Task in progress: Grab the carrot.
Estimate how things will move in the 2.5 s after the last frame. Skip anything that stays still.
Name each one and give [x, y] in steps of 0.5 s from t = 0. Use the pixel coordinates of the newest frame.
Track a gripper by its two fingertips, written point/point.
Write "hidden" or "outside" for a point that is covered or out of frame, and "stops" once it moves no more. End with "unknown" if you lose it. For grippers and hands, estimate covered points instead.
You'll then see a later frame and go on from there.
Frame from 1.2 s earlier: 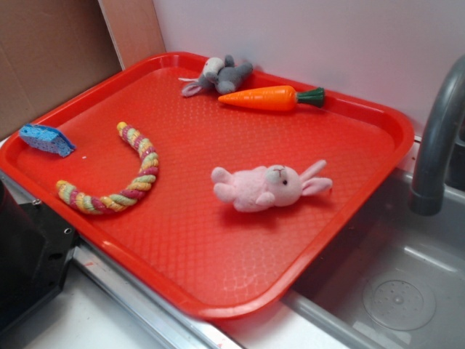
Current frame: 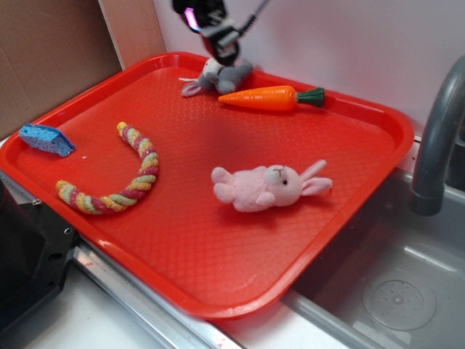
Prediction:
orange toy carrot: [272, 98] [273, 101] [273, 104] [273, 106] [274, 109] [239, 85]
robot's right gripper: [206, 35]/[228, 58] [272, 62]/[290, 88] [269, 74]/[287, 101] [266, 102]/[282, 129] [264, 111]/[278, 130] [221, 71]/[250, 86]

